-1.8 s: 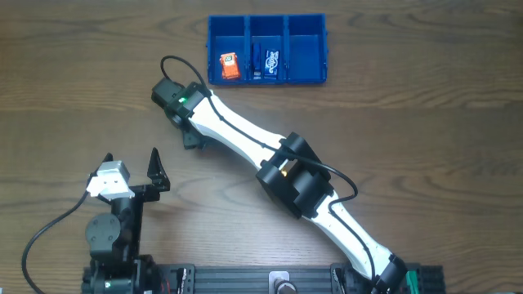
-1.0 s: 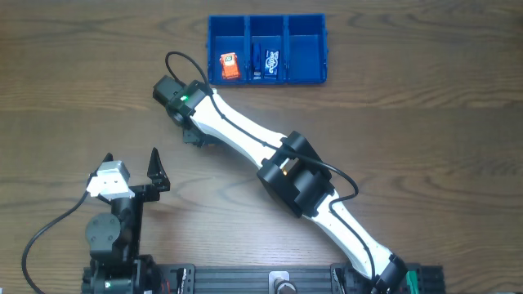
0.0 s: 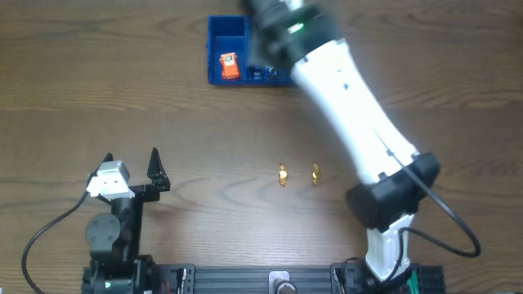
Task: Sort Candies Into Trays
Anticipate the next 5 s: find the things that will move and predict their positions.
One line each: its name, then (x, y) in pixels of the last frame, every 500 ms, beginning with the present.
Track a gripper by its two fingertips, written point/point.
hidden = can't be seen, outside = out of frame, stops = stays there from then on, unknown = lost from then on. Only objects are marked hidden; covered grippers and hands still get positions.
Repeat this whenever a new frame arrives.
robot's right gripper: (276, 46)/(282, 47) (310, 32)/(317, 32) (301, 43)/(317, 44) (285, 58)/(315, 56) (262, 162)/(288, 159) (269, 177)/(294, 176) (269, 175)/(293, 175) (272, 173)/(293, 173) (276, 173)/(287, 173) (283, 169)/(289, 169) (312, 28)/(319, 29)

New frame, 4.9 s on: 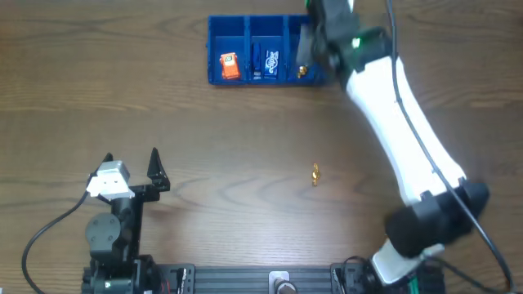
gold wrapped candy: (315, 174) (315, 174) (315, 174) (315, 174) hidden hidden hidden hidden (304, 61) (302, 59) (297, 56)
robot's right gripper: (311, 44)/(318, 45) (310, 37)/(317, 37) (301, 38)/(321, 38) (302, 124)/(322, 123) (307, 167)/(326, 168) (308, 174)/(323, 175) (312, 173)/(317, 173) (314, 29)/(322, 30) (308, 34)/(317, 34) (299, 31)/(333, 30) (385, 73)/(437, 81)

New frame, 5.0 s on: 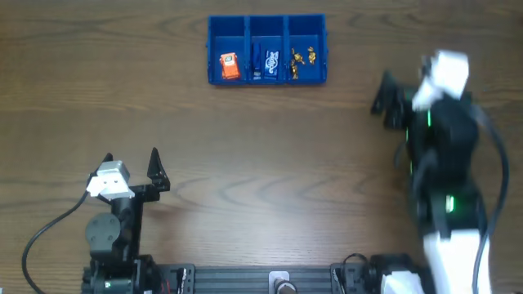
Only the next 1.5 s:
robot's right gripper: (385, 73)/(437, 81) (376, 141)/(423, 145) (361, 148)/(404, 148) (360, 148)/(404, 148)

